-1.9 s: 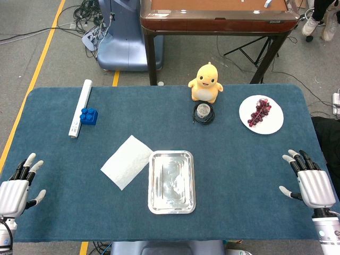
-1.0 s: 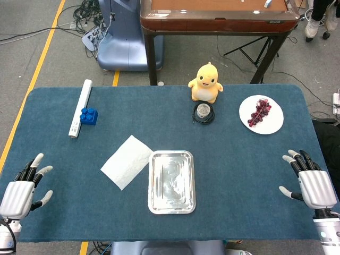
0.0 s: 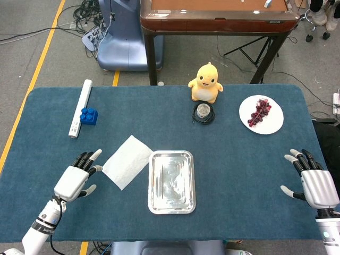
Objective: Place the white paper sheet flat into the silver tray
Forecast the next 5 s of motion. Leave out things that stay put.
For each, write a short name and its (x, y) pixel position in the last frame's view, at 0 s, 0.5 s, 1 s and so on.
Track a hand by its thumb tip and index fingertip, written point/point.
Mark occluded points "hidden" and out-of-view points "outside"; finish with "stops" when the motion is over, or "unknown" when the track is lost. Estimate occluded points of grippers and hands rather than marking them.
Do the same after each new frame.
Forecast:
left hand: (95, 186)/(101, 168) (98, 189)/(106, 169) (100, 187)/(108, 169) (102, 186)/(109, 168) (103, 185)/(110, 167) (106, 185)/(113, 167) (109, 184)/(115, 168) (111, 183)/(115, 168) (113, 181)/(116, 170) (114, 178)/(116, 172) (113, 178)/(115, 173)

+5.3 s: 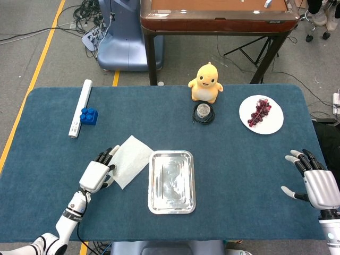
white paper sheet: (128, 161) (124, 162) (120, 163) (117, 164) (119, 160) (129, 157) (136, 161) (143, 165) (150, 166) (144, 167) (140, 168)
left hand: (113, 178)/(114, 173) (108, 176)/(109, 171) (101, 174)/(103, 169) (100, 170)/(101, 166) (104, 166)/(105, 162) (117, 165)/(118, 161) (126, 165)/(126, 160) (132, 164)/(133, 160) (135, 165)/(137, 161) (129, 170)/(130, 167) (124, 176)/(125, 173)
right hand: (282, 188)/(286, 157) (283, 188)/(286, 157) (283, 188)/(286, 157) (282, 188)/(286, 157) (282, 188)/(286, 157) (282, 187)/(286, 157) (282, 187)/(286, 157) (282, 188)/(285, 157) (282, 188)/(285, 157) (283, 187)/(287, 157) (287, 185)/(293, 155)

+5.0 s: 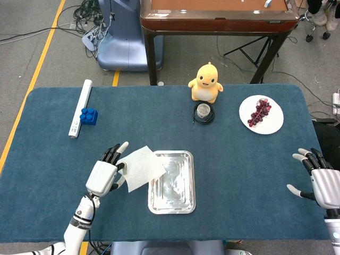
white paper sheet: (140, 168) (140, 175) (139, 178) (139, 179) (143, 181) (150, 183) (155, 184) (160, 186) (162, 187) stops
left hand: (124, 176)/(125, 173) (124, 187)/(124, 183) (124, 192)/(125, 188) (124, 194)/(125, 190) (128, 197)/(129, 193) (135, 199)/(137, 196) (140, 200)/(142, 197) (145, 201)/(147, 196) (147, 200)/(156, 184) (148, 201)/(160, 180) (153, 203)/(165, 181)
right hand: (287, 185)/(293, 155) (290, 185)/(296, 154) (291, 184)/(298, 154) (293, 185)/(299, 155) (298, 187)/(303, 158) (301, 186)/(307, 157) stops

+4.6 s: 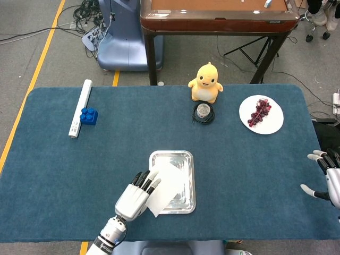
left hand: (149, 202)/(160, 180) (154, 203)/(166, 181) (159, 204)/(173, 182) (164, 204)/(179, 183) (164, 203)/(179, 182) (161, 203)/(175, 189) (159, 206)/(169, 202) (157, 206)/(165, 202) (155, 205)/(163, 201) (158, 208)/(166, 204) (160, 207)/(167, 203)

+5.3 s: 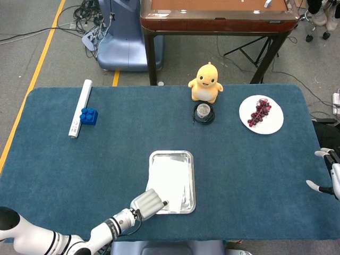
left hand: (160, 206)/(168, 202) (162, 206)/(169, 202) (164, 205)/(171, 202) (165, 205)/(172, 201) (168, 206)/(176, 203) (169, 205)/(177, 201) (169, 204)/(176, 200) (166, 203)/(175, 199) (137, 191)/(147, 180) (96, 176)/(106, 160) (69, 178)/(77, 161)
right hand: (307, 181)/(315, 153) (310, 180)/(319, 152) (311, 180)/(321, 152) (310, 180)/(320, 152) (310, 180)/(319, 152) (310, 180)/(319, 152) (309, 180)/(319, 152) (309, 180)/(318, 152) (305, 182)/(313, 154) (299, 184)/(305, 155) (295, 185)/(301, 157)

